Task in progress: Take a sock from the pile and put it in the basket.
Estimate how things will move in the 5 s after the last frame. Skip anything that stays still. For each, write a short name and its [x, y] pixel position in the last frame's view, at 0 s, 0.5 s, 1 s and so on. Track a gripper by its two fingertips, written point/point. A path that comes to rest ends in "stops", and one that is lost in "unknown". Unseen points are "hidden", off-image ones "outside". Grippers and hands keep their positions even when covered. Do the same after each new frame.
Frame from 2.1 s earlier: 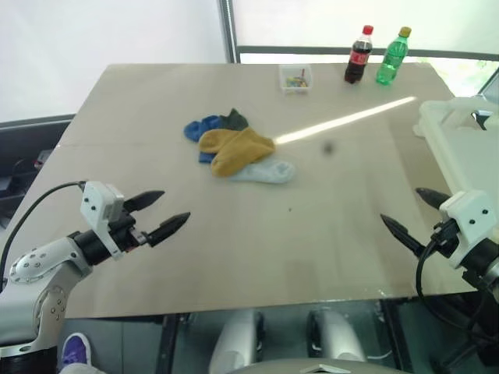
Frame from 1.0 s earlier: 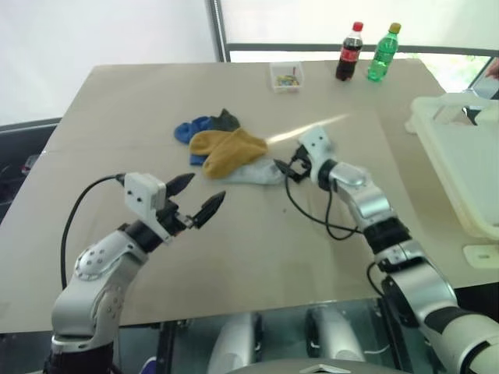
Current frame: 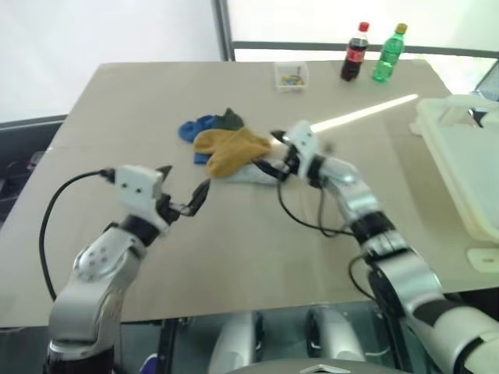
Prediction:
mustard yellow sock: [241, 152] [241, 152] [241, 152] [241, 159] [244, 172] [249, 150] [249, 149] [249, 148] [257, 167] [276, 213] [297, 238]
mustard yellow sock: [232, 143] [232, 143] [232, 145] [232, 152] [234, 164] [237, 143] stops
blue sock: [209, 139] [209, 139] [209, 139] [210, 141] [215, 142] [211, 129] stops
blue sock: [205, 130] [205, 130] [206, 131] [208, 133] [211, 137] [208, 124] stops
dark green sock: [232, 136] [232, 136] [232, 137] [234, 142] [241, 153] [240, 137] stops
light grey sock: [257, 171] [257, 171] [258, 172] [259, 175] [261, 172] [259, 148] [258, 147] stops
left gripper: [172, 165]/[211, 179] [212, 160]/[238, 170] [225, 155]/[237, 160] [232, 162]/[234, 164] [233, 174]/[235, 177] [239, 156]/[241, 158] [235, 159]/[237, 161] [231, 162]/[233, 165] [238, 180]/[240, 183] [253, 228]/[256, 231] [260, 236]/[264, 242]
right gripper: [271, 132]/[253, 161] [317, 171]/[293, 203] [330, 172]/[303, 202] [333, 172]/[305, 200] [334, 173]/[307, 202] [333, 172]/[308, 201] [333, 173]/[308, 201] [332, 173]/[308, 202] [338, 176]/[313, 204] [351, 182]/[326, 210] [324, 189]/[304, 216]

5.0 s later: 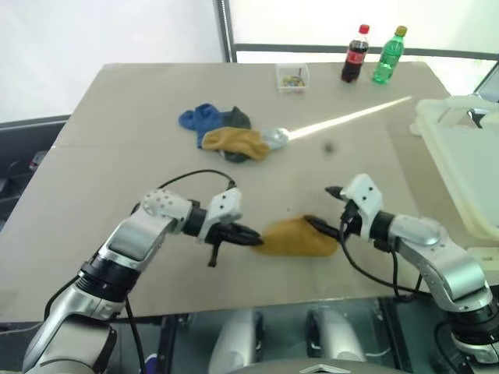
mustard yellow sock: [297, 238] [293, 233] [298, 232] [302, 234] [305, 233] stops
mustard yellow sock: [238, 142] [238, 142] [238, 142] [238, 142] [238, 142] [238, 142] [238, 142] [238, 143] [236, 159] [246, 190] [293, 192]
left gripper: [260, 236]/[264, 242] [253, 217]/[261, 238] [251, 214]/[262, 227] [256, 222]/[259, 226] [239, 184]/[249, 192] [232, 154]/[246, 166] [255, 154]/[266, 164] [257, 157]/[259, 161] [251, 179]/[253, 182] [271, 199]/[273, 201] [314, 188]/[317, 192]
right gripper: [324, 189]/[304, 216] [322, 208]/[306, 233] [326, 223]/[319, 233] [332, 223]/[327, 230] [337, 202]/[327, 217] [341, 185]/[327, 206] [338, 182]/[324, 203] [338, 181]/[323, 203] [338, 180]/[323, 203] [338, 182]/[323, 204] [341, 186]/[326, 205]

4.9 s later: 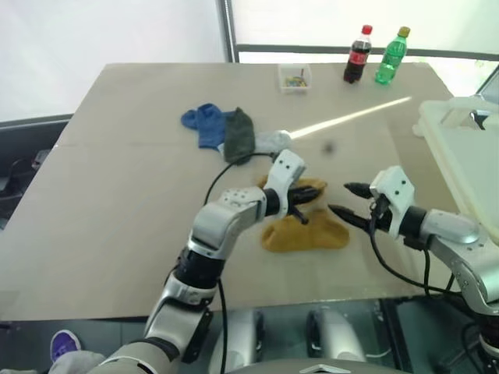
mustard yellow sock: [293, 192] [294, 193] [295, 195] [296, 196] [300, 202] [304, 216] [304, 217] [309, 221] [313, 223] stops
left gripper: [318, 189]/[320, 192] [295, 185]/[302, 190] [272, 181]/[284, 187] [259, 177]/[274, 185] [270, 190]/[273, 193] [274, 211]/[276, 213] [272, 218]/[274, 220] [278, 225]/[281, 228] [264, 228]/[283, 237] [254, 222]/[276, 232] [255, 217]/[276, 227]
right gripper: [343, 185]/[327, 205] [333, 189]/[319, 205] [324, 194]/[311, 205] [316, 197]/[305, 204] [321, 200]/[317, 204] [332, 207]/[326, 213] [336, 210]/[331, 215] [339, 212]/[334, 219] [342, 211]/[336, 223] [338, 216]/[331, 230] [329, 226]/[327, 230]

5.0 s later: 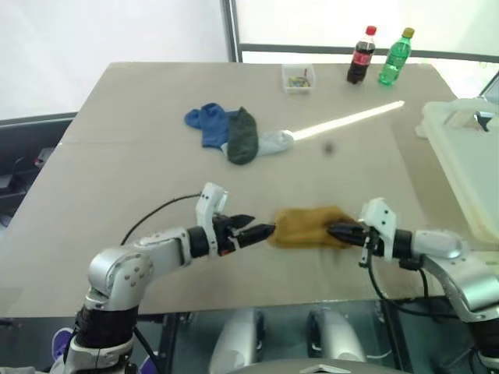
mustard yellow sock: [311, 231] [313, 230] [310, 231] [308, 233] [307, 234] [306, 236] [305, 237] [307, 239] [310, 241] [318, 242] [324, 244]
mustard yellow sock: [314, 225] [314, 225] [311, 227] [310, 229] [308, 231] [307, 232] [306, 234] [308, 236] [310, 238] [319, 238] [324, 241]
left gripper: [255, 217]/[276, 227] [306, 224]/[308, 226] [272, 196]/[274, 197] [289, 219]/[292, 221] [278, 221]/[280, 223] [267, 224]/[268, 226] [259, 231]/[261, 232] [275, 234]/[277, 236] [292, 232]/[294, 235] [308, 224]/[310, 226] [327, 221]/[329, 222]
right gripper: [329, 226]/[327, 230] [324, 230]/[321, 233] [323, 233]/[320, 236] [321, 234]/[319, 237] [321, 235]/[318, 239] [320, 238]/[317, 241] [319, 239]/[317, 242] [320, 242]/[317, 245] stops

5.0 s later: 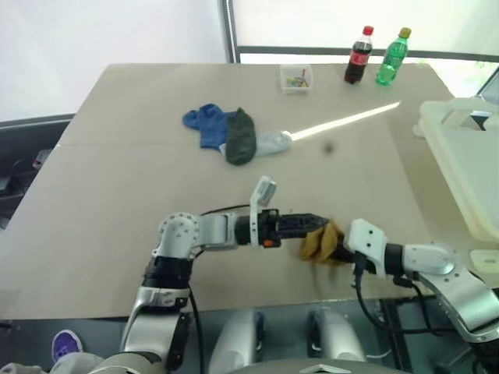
mustard yellow sock: [324, 244] [323, 243] [326, 242] [340, 245] [346, 248] [347, 247] [346, 246] [346, 245] [353, 245] [351, 245] [349, 244]
mustard yellow sock: [324, 241] [323, 240] [326, 239] [340, 243] [346, 246] [347, 245] [346, 243] [346, 242] [353, 243] [351, 243] [349, 242]
left gripper: [327, 221]/[329, 222] [319, 228]/[321, 230] [317, 231]/[319, 232] [337, 218]/[339, 220] [357, 219]/[359, 221] [359, 225]/[362, 227] [352, 225]/[355, 229] [343, 228]/[349, 236] [338, 229]/[351, 249] [312, 219]/[324, 245] [285, 208]/[296, 242]
right gripper: [322, 245]/[320, 248] [323, 243]/[320, 246] [324, 242]/[321, 245] [340, 236]/[337, 240] [360, 236]/[358, 239] [358, 236]/[356, 238] [345, 232]/[342, 235] [349, 227]/[346, 229] [355, 209]/[350, 214] [359, 210]/[345, 226] [363, 211]/[340, 238]

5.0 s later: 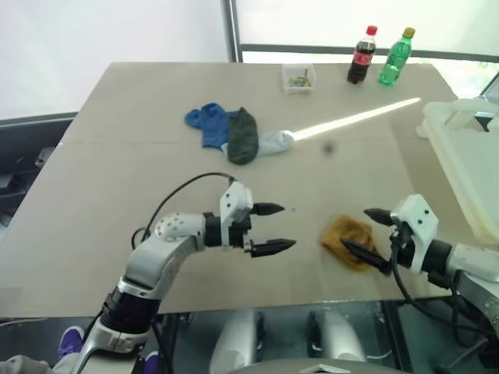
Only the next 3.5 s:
mustard yellow sock: [349, 244] [346, 244] [344, 245] [378, 210] [462, 145] [461, 139] stops
mustard yellow sock: [349, 242] [346, 243] [344, 244] [378, 208] [462, 143] stops
left gripper: [285, 208]/[296, 242] [280, 212]/[290, 246] [278, 213]/[289, 247] [288, 195]/[303, 229] [307, 162]/[329, 192] [304, 156]/[329, 184] [297, 152]/[322, 177] [251, 184]/[272, 210]
right gripper: [363, 211]/[340, 238] [360, 225]/[342, 241] [351, 236]/[342, 244] [379, 206]/[375, 209] [466, 141]/[463, 145] [455, 134]/[452, 139] [457, 130]/[454, 135] [410, 177]/[391, 195]

